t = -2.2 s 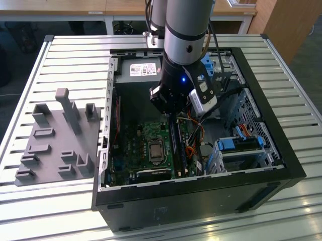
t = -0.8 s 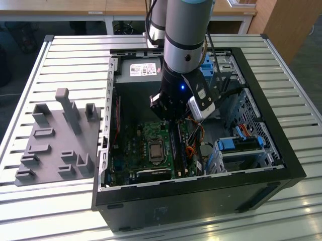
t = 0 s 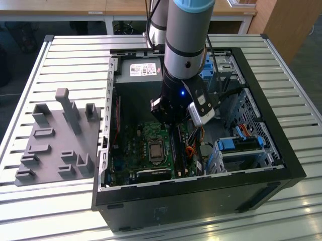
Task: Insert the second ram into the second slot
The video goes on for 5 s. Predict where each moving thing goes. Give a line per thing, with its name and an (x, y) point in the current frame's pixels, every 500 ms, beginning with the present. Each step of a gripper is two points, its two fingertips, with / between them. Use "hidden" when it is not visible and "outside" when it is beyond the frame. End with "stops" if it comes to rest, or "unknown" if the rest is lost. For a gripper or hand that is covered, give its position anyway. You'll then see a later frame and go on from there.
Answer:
black RAM stick: (173, 139) (173, 140) (173, 141) (173, 141) (173, 141) (174, 142) (174, 143) (174, 144) stops
black robot gripper: (171, 135)/(175, 135) (171, 136)/(175, 136) (171, 137)/(175, 136) (171, 137)/(175, 136) (171, 137)/(175, 137) (171, 138)/(176, 138) (171, 139)/(176, 139) (172, 140)/(176, 140) stops

